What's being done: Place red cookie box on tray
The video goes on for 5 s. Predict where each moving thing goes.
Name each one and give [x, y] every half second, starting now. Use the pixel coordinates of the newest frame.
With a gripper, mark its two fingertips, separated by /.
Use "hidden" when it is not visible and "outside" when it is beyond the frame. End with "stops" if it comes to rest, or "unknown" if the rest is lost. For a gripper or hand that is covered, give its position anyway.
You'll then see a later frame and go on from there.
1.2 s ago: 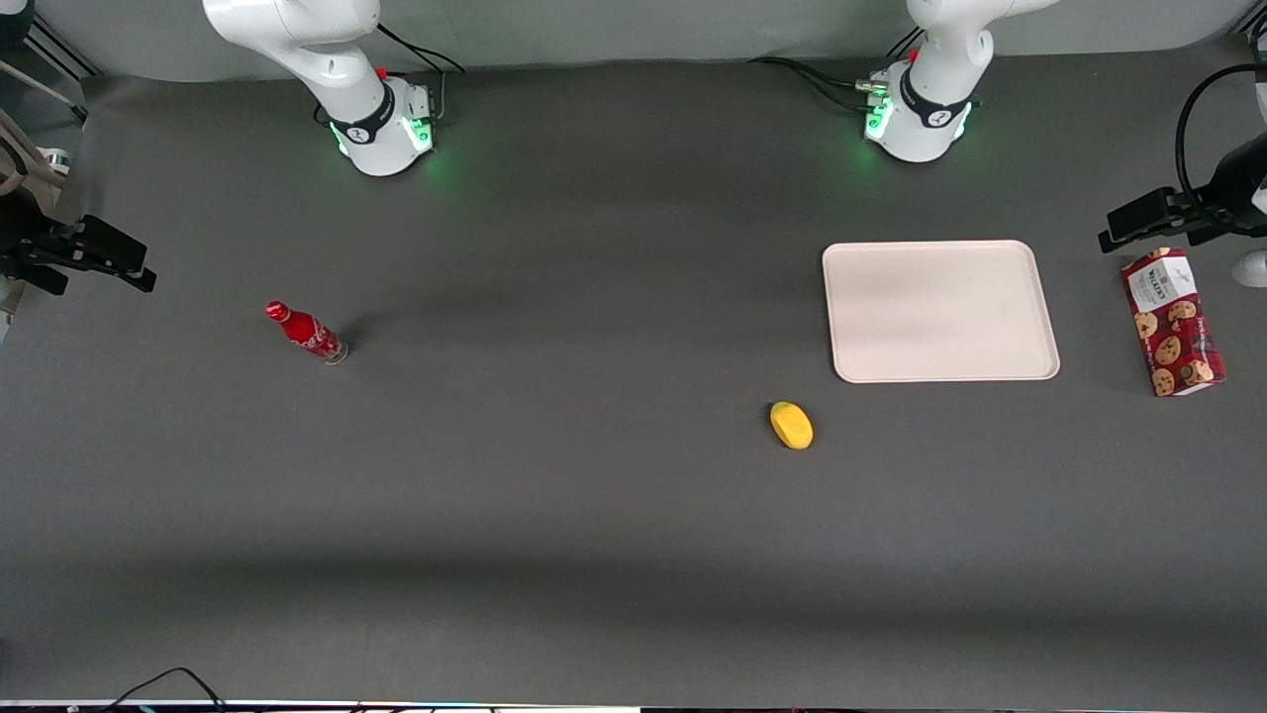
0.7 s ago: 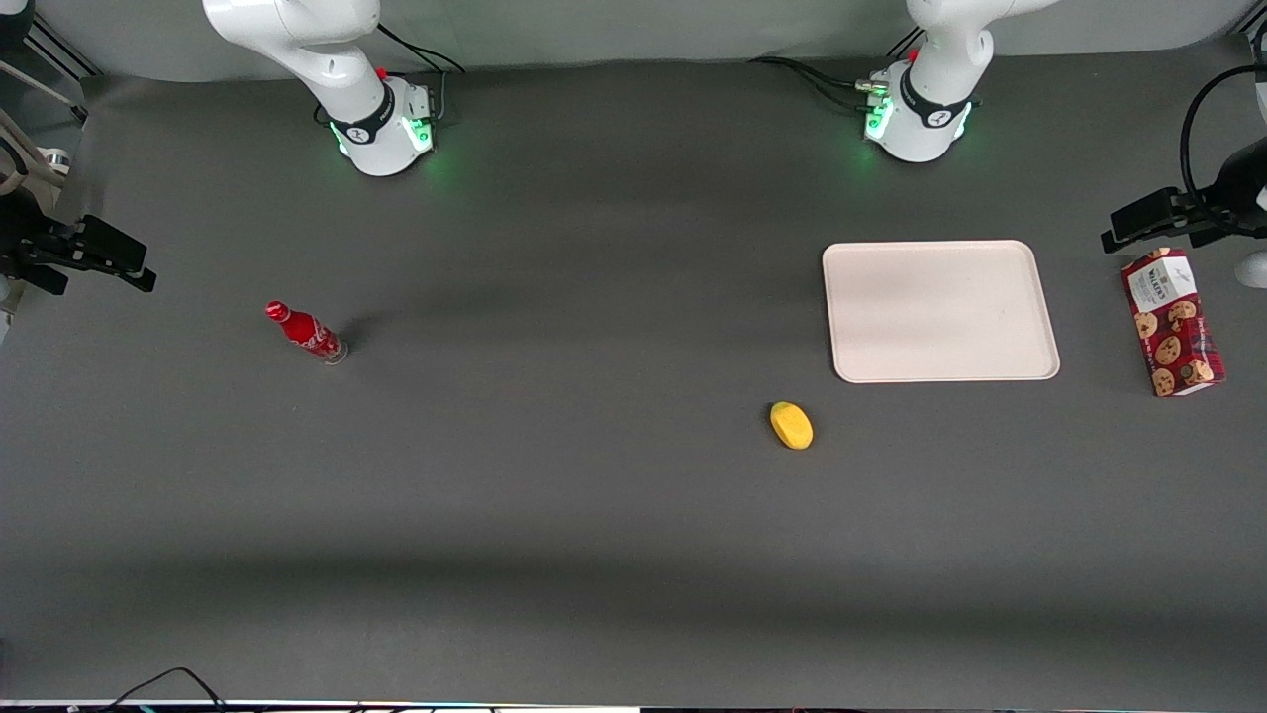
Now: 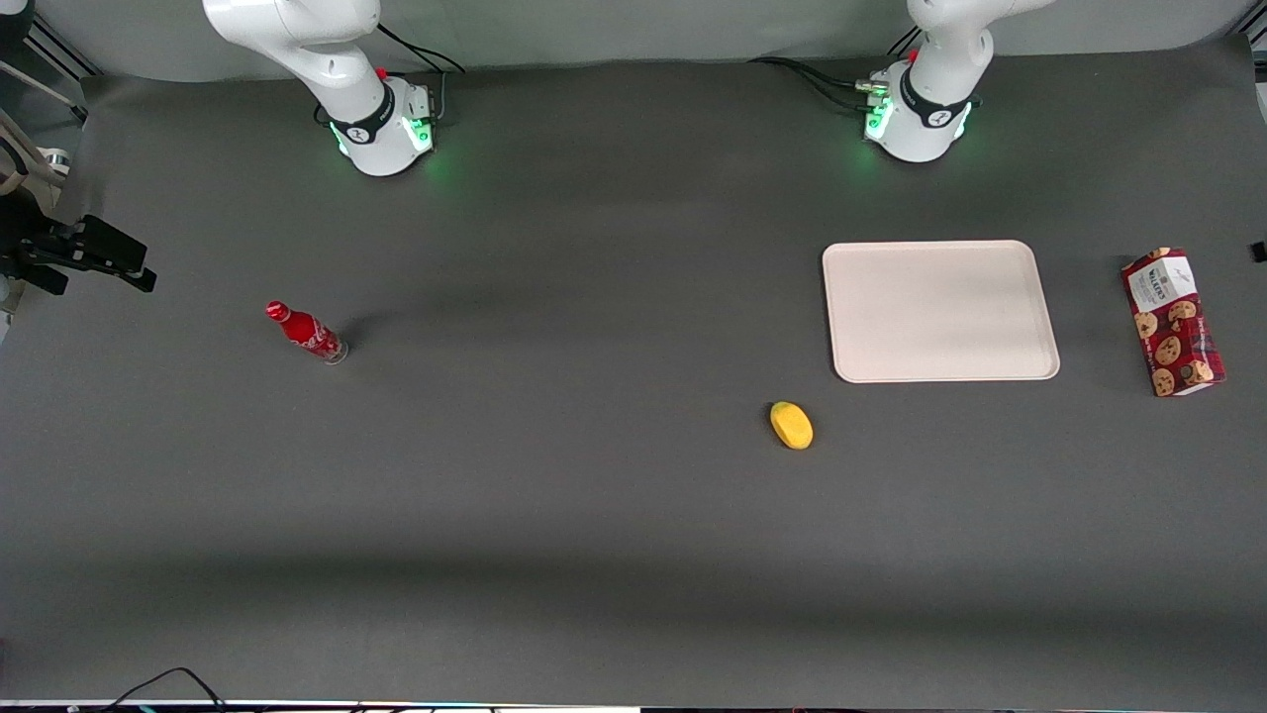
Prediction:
red cookie box: [1172, 323] [1172, 323] [1172, 323] [1172, 323] [1174, 322] [1225, 279] [1200, 253] [1105, 268] [1047, 290] [1032, 298] [1029, 299]
right gripper: [1255, 259]/[1251, 248] outside [1196, 297]/[1196, 289] [1156, 317]/[1158, 303] [1164, 319]/[1167, 304] [1217, 279]/[1221, 265] [1191, 253]/[1194, 239] [1093, 267]/[1097, 253] [1034, 288]/[1037, 274] [1019, 296]/[1021, 282] [1035, 306]/[1037, 292]

